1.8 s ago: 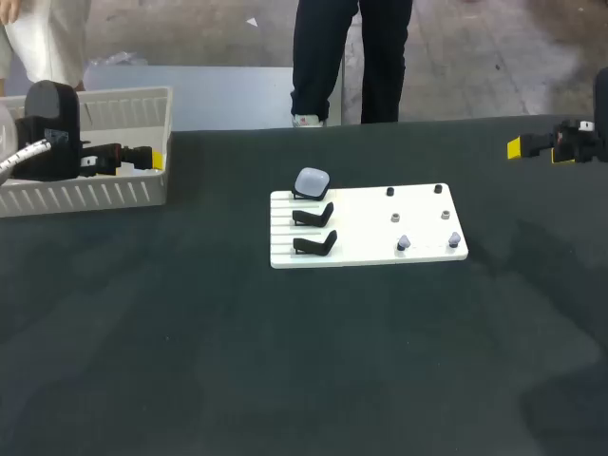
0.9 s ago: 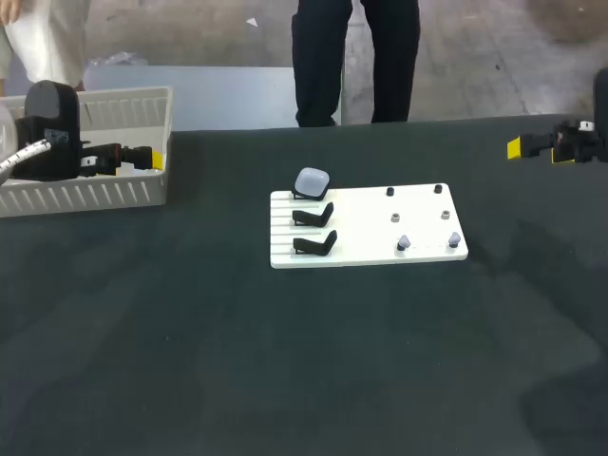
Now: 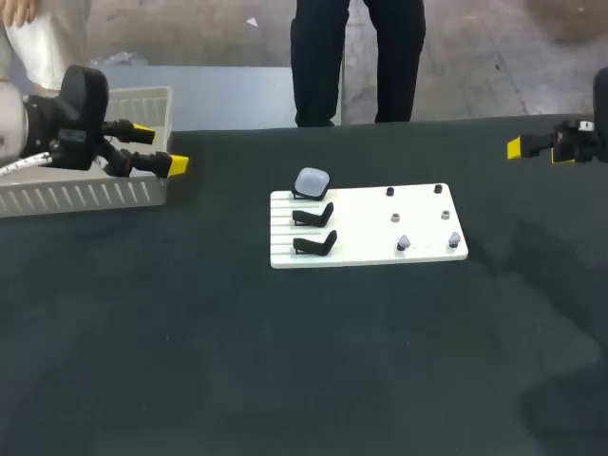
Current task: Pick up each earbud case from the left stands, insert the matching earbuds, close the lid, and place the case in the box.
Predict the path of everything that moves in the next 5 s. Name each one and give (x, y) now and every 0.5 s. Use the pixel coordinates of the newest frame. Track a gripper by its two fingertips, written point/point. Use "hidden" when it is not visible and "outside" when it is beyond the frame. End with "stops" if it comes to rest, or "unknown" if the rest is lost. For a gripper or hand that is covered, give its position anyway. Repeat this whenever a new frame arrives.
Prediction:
robot's left gripper: (153, 136)/(182, 162) (160, 130)/(173, 168) (196, 138)/(208, 176) (250, 151)/(260, 188) (271, 154)/(280, 191) (276, 152)/(283, 189) (294, 157)/(299, 193) (306, 164)/(310, 198) (313, 171)/(315, 195) (314, 176)/(315, 193) (314, 180)/(315, 190)

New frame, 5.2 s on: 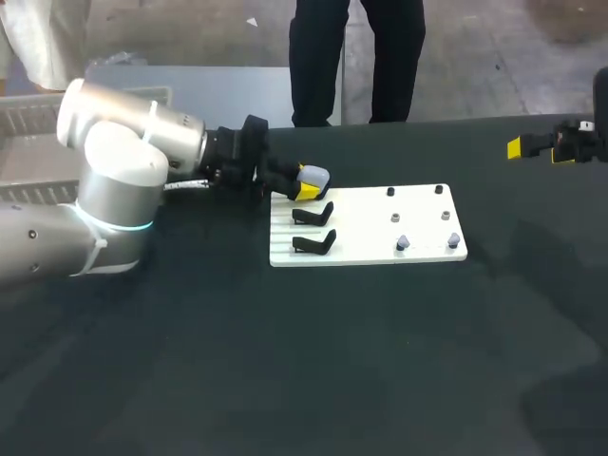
lavender earbud case: (313, 180) (306, 156) (323, 145) (340, 140) (351, 140) (361, 140) (356, 138) (342, 136) (328, 134) stops
robot's left gripper: (315, 180)/(315, 189) (308, 158)/(309, 167) (319, 145)/(321, 155) (353, 138)/(354, 148) (372, 139)/(372, 149) (369, 143)/(369, 153) (362, 139)/(362, 149) (341, 135)/(341, 146) (331, 135)/(332, 146) (338, 139)/(340, 149) (336, 139)/(338, 150)
robot's right gripper: (508, 151)/(550, 154) (508, 151)/(550, 154) (473, 154)/(514, 157) (410, 160)/(449, 158) (381, 159)/(418, 157) (376, 148)/(412, 146) (387, 135)/(423, 130) (418, 161)/(462, 151) (441, 211)/(494, 199) (436, 239)/(490, 222) (431, 253)/(485, 231)

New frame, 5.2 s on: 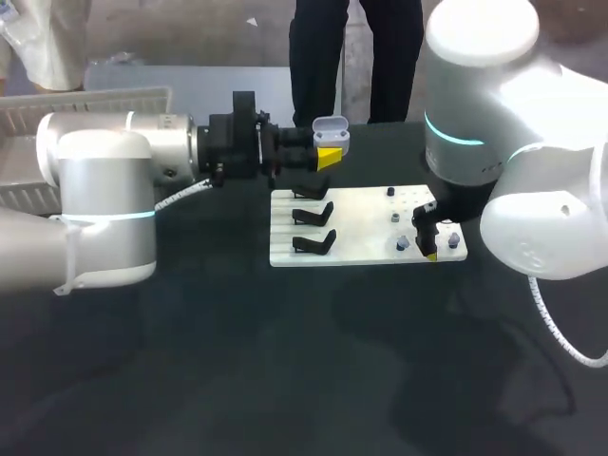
lavender earbud: (454, 239) (454, 239) (454, 239) (454, 239) (454, 239) (455, 239) (454, 228) (449, 203) (445, 194) (433, 186) (421, 179)
robot's right gripper: (432, 254)/(486, 232) (442, 246)/(471, 234) (443, 246)/(466, 238) (444, 243)/(465, 235) (444, 245)/(463, 238) (449, 242)/(459, 238) (448, 230)/(458, 226) (439, 204)/(450, 201) (438, 199)/(449, 196) (424, 186)/(437, 186) (409, 179)/(420, 184)

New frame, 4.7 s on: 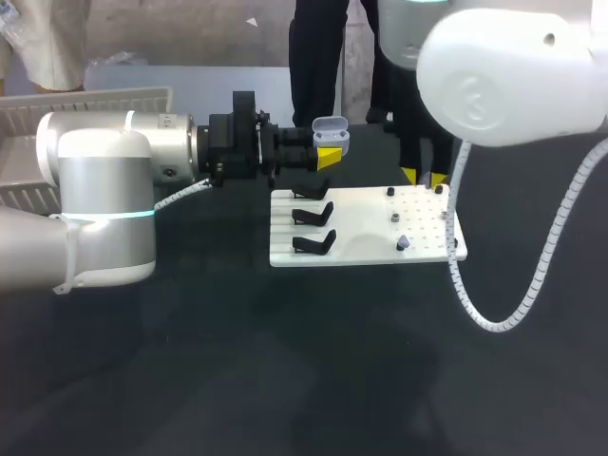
lavender earbud: (426, 180) (418, 179) (391, 155) (362, 136) (333, 118) (334, 124) (336, 128) (336, 130) stops
robot's right gripper: (417, 181)/(429, 183) (412, 180)/(422, 185) (386, 158)/(396, 164) (350, 119)/(360, 124) (327, 116)/(338, 120) (328, 122)/(339, 125) (330, 125)/(340, 128) (331, 127)/(341, 130) (330, 132)/(340, 135) (301, 128)/(354, 135) (329, 183)/(399, 187)

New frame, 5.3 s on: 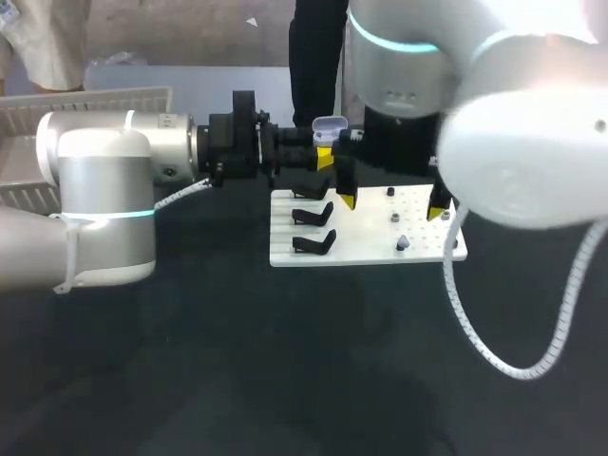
lavender earbud: (403, 242) (403, 242) (403, 242) (403, 242) (403, 242) (403, 242) (403, 242) (403, 242) (403, 242) (395, 233) (387, 225)
robot's right gripper: (354, 204)/(425, 213) (358, 207)/(428, 219) (369, 228)/(429, 253) (371, 227)/(423, 254) (378, 233)/(425, 259) (387, 239)/(413, 254) (388, 240)/(409, 252) (392, 241)/(407, 249) (395, 242)/(404, 248) (395, 229)/(405, 234) (384, 218)/(396, 218)

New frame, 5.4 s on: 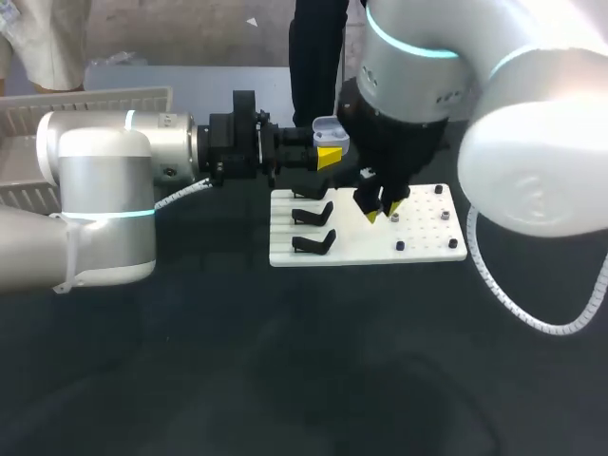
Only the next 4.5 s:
lavender earbud: (380, 218) (368, 198) (356, 179) (339, 139) (329, 123) (328, 124) (328, 124) (327, 128) (328, 132) (329, 134)
robot's right gripper: (370, 215)/(381, 210) (365, 212)/(375, 206) (346, 178)/(357, 174) (326, 129)/(337, 125) (318, 121)/(327, 117) (319, 125)/(329, 120) (317, 122)/(326, 118) (316, 127)/(325, 123) (317, 130)/(326, 126) (318, 134)/(327, 130)

